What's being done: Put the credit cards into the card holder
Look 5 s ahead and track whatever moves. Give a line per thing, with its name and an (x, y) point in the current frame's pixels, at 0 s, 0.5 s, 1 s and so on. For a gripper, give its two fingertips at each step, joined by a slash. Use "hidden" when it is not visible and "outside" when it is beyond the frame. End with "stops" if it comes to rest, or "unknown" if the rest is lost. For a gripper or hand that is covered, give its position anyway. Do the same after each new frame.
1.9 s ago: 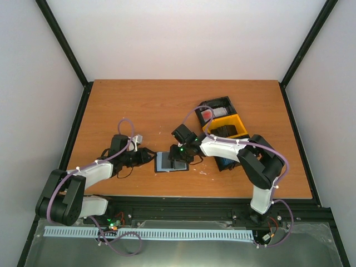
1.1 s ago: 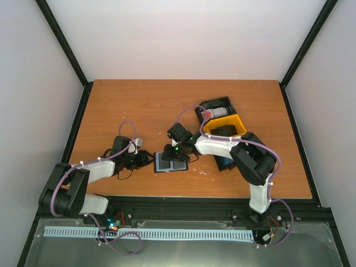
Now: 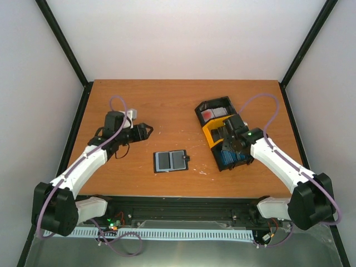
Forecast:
robot's left gripper: (142, 131)/(153, 129) (142, 122)/(153, 120) stops
robot's right gripper: (227, 144)/(238, 147) (229, 151)/(240, 151) (230, 151)/(237, 150) (230, 150)/(236, 149) (232, 150)/(236, 149) (233, 149)/(238, 147) (231, 149)/(237, 148) (232, 150)/(238, 148) (235, 147)/(240, 146) (240, 145)/(244, 144) (241, 145)/(247, 144)

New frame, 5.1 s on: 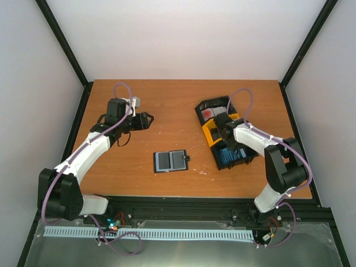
robot's right gripper: (241, 144)/(248, 142) (237, 145)/(244, 143) (236, 149)/(243, 148) (237, 149)/(243, 148) (238, 147)/(245, 147) (237, 148)/(245, 147) (237, 148)/(245, 147) (238, 148)/(245, 147) (240, 145)/(247, 144) (245, 143)/(251, 143) (248, 145)/(253, 144)

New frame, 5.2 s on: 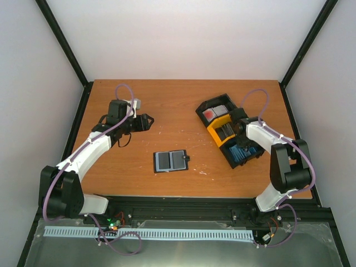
black and yellow card bins: (230, 130) (232, 130) (232, 130) (233, 130) (233, 129) (234, 128) (234, 128) (233, 129) (229, 131) (225, 126) (225, 125)
robot's right gripper: (251, 144)/(255, 143) (256, 142)/(258, 142) (254, 140)/(259, 139) (248, 143)/(256, 143) (249, 144)/(257, 144) (252, 142)/(259, 142) (249, 142)/(257, 142) (241, 150)/(248, 151) (227, 152)/(234, 153) (215, 142)/(222, 142) (226, 142)/(235, 142)

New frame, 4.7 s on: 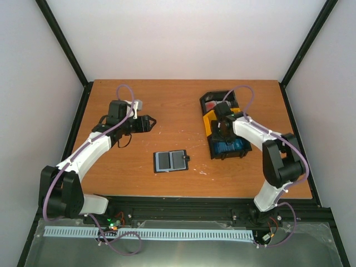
robot's left gripper: (145, 123)/(156, 122) (148, 123)/(160, 122) (150, 119)/(161, 119) stops
robot's right gripper: (216, 139)/(224, 139) (229, 144)/(236, 143) (232, 144)/(239, 144) (234, 143)/(240, 142) (239, 139)/(244, 139) (240, 140)/(245, 140) (242, 139)/(247, 139) (243, 139)/(248, 140) (243, 140)/(249, 140) (244, 140)/(250, 140) (249, 139)/(252, 139)

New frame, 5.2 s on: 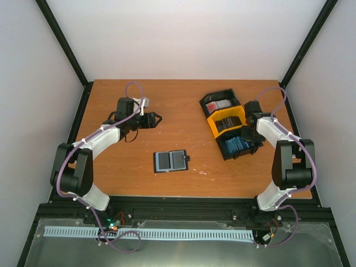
blue credit card: hidden hidden (255, 142) (225, 135) (196, 128) (170, 125) (166, 139) (164, 155) (165, 158) (165, 160) (165, 161)
robot's left gripper: (152, 119)/(162, 118) (152, 119)/(162, 118) (152, 119)/(162, 118) (152, 115)/(164, 116) (158, 120)/(163, 119) (164, 125)/(165, 123) (163, 132)/(163, 132) (162, 160)/(162, 160) (164, 160)/(165, 159) (165, 163)/(166, 162) (167, 163)/(167, 163)
robot's right gripper: (251, 139)/(254, 139) (251, 141)/(253, 141) (254, 135)/(255, 135) (223, 122)/(223, 122) (187, 121)/(187, 121) (172, 123)/(172, 123) (171, 129)/(175, 132) (189, 151)/(196, 152) (188, 161)/(193, 162) (185, 161)/(190, 162) (184, 161)/(188, 162)

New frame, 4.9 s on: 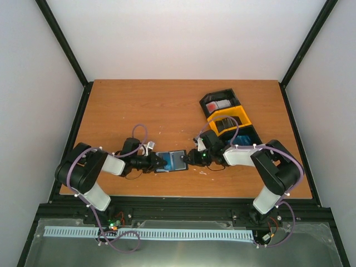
blue credit card: (165, 161) (167, 161) (166, 161) (169, 161) (173, 161) (175, 162) stops
robot's left gripper: (167, 163)/(167, 163) (168, 162)/(169, 161) (164, 161)/(170, 157) (166, 162)/(175, 158) (169, 161)/(180, 158) (171, 162)/(183, 158) (174, 162)/(186, 158) (170, 163)/(183, 160) (165, 163)/(179, 161) (168, 165)/(179, 163) (170, 165)/(181, 163)

